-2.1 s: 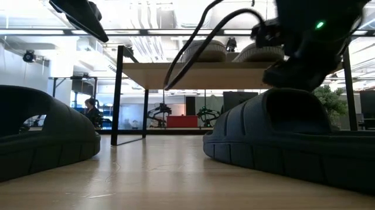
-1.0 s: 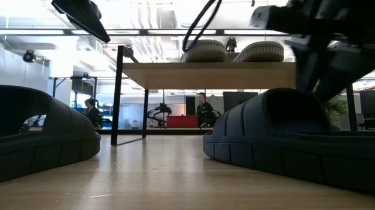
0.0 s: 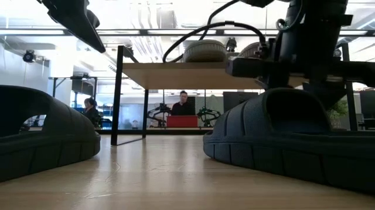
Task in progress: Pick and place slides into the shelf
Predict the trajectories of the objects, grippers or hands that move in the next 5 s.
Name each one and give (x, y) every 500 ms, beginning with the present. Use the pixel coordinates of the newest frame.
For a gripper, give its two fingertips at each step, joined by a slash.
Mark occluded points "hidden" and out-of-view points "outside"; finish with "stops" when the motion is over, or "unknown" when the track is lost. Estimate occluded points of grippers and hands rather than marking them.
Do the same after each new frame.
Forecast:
black slide sandal: (294, 143) (294, 143) (294, 143) (294, 143) (294, 143) (294, 143) (287, 142) (278, 142) stops
black slide sandal: hidden hidden (290, 126) (288, 126) (276, 125) (264, 125) hidden hidden hidden hidden hidden
robot's right gripper: (272, 118)/(289, 119) (268, 92)/(286, 93) (335, 57)/(357, 58) (326, 83)/(346, 83) (325, 120)/(339, 120) (305, 112)/(318, 113) (293, 109)/(307, 113) (249, 60)/(261, 65) (220, 78)/(231, 82) (212, 77)/(231, 84) (242, 99)/(268, 104)

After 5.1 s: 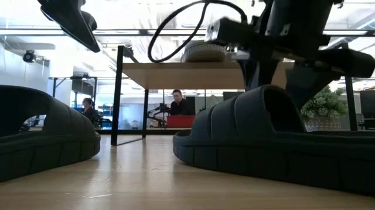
black slide sandal: (278, 142) (278, 142) (272, 143) (261, 146) (261, 146) (261, 146) (261, 146) (261, 146) (259, 144) stops
black slide sandal: hidden hidden (288, 123) (311, 126) (317, 126) (318, 126) (318, 126) (311, 126) (297, 127) (286, 128) (284, 128)
robot's right gripper: (242, 103)/(267, 107) (273, 121)/(287, 123) (258, 105)/(273, 110) (264, 103)/(283, 108) (309, 99)/(327, 97) (329, 68)/(351, 68) outside (372, 122)/outside (304, 128)/(311, 127) (303, 96)/(310, 97) (242, 108)/(248, 109)

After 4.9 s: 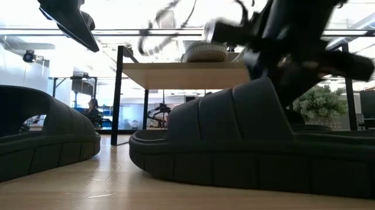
black slide sandal: (284, 128) (286, 128) (296, 128) (299, 128) (301, 128) (301, 128) (303, 127) (309, 121) (314, 127) (317, 128) (318, 128)
robot's left gripper: (95, 48)/(92, 44) (94, 49)/(91, 44) (94, 49)/(91, 44) (94, 49)/(91, 44) (94, 49)/(91, 44) (95, 49)/(92, 44) (93, 49)/(89, 44) (88, 49)/(84, 44) stops
robot's right gripper: (244, 103)/(250, 104) (259, 129)/(265, 129) (277, 126)/(283, 126) (266, 114)/(271, 115) (266, 114)/(271, 114) (292, 84)/(298, 85) (336, 94)/(342, 92) (300, 114)/(306, 113) (280, 105)/(285, 105) (344, 103)/(350, 101) (327, 116)/(333, 115)

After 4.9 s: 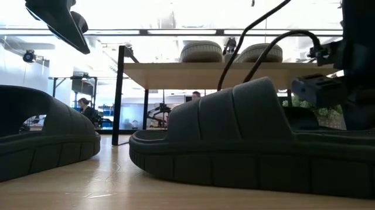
black slide sandal: (318, 128) (318, 128) (318, 128) (318, 128) (313, 128) (309, 128) (306, 128) stops
robot's left gripper: (86, 51)/(82, 45) (86, 51)/(82, 45) (87, 50)/(83, 45) (88, 50)/(85, 45) (88, 50)/(84, 45) (88, 50)/(84, 46) (88, 51)/(84, 46) (87, 51)/(83, 46) (80, 53)/(76, 48) (75, 56)/(70, 52) (75, 57)/(70, 52)
robot's right gripper: (338, 119)/(345, 118) (322, 111)/(328, 110) (367, 85)/outside outside (339, 129)/(346, 128) (326, 127)/(332, 127) (325, 80)/(332, 82) (257, 38)/(277, 54) (225, 33)/(265, 63) (203, 57)/(240, 84) (214, 73)/(220, 78)

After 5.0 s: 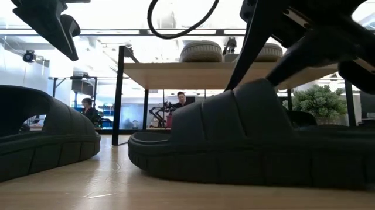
black slide sandal: (255, 141) (305, 107) (313, 115) (321, 122) (321, 131) (322, 129) (328, 119) (330, 124) (328, 125) (321, 131) (321, 131)
robot's right gripper: (214, 73)/(220, 78) (269, 58)/(269, 59) (294, 75)/(300, 76) (317, 80)/(354, 81) outside outside outside outside (354, 100)/(354, 100) outside outside

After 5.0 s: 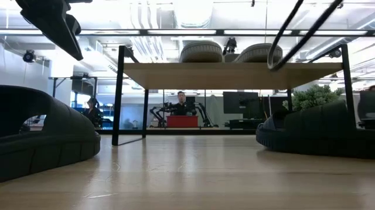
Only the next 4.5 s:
black slide sandal: (321, 131) (309, 134) (288, 132) (272, 130) (270, 130) (265, 129) (258, 128) (257, 128) (257, 128) (254, 128)
robot's left gripper: (80, 56)/(76, 52) (80, 56)/(76, 52) (80, 56)/(76, 52) (79, 56)/(75, 52) (79, 56)/(75, 52) (79, 56)/(75, 52) (79, 56)/(75, 52) (79, 56)/(75, 52) (79, 57)/(75, 54) (75, 63)/(71, 59)
robot's right gripper: outside outside (328, 102)/(329, 102) (290, 90)/(290, 90) (289, 102)/(289, 103) (259, 108)/(259, 108) (255, 106)/(256, 106) (281, 98)/(282, 98) (283, 105)/(284, 105) (256, 117)/(257, 117)

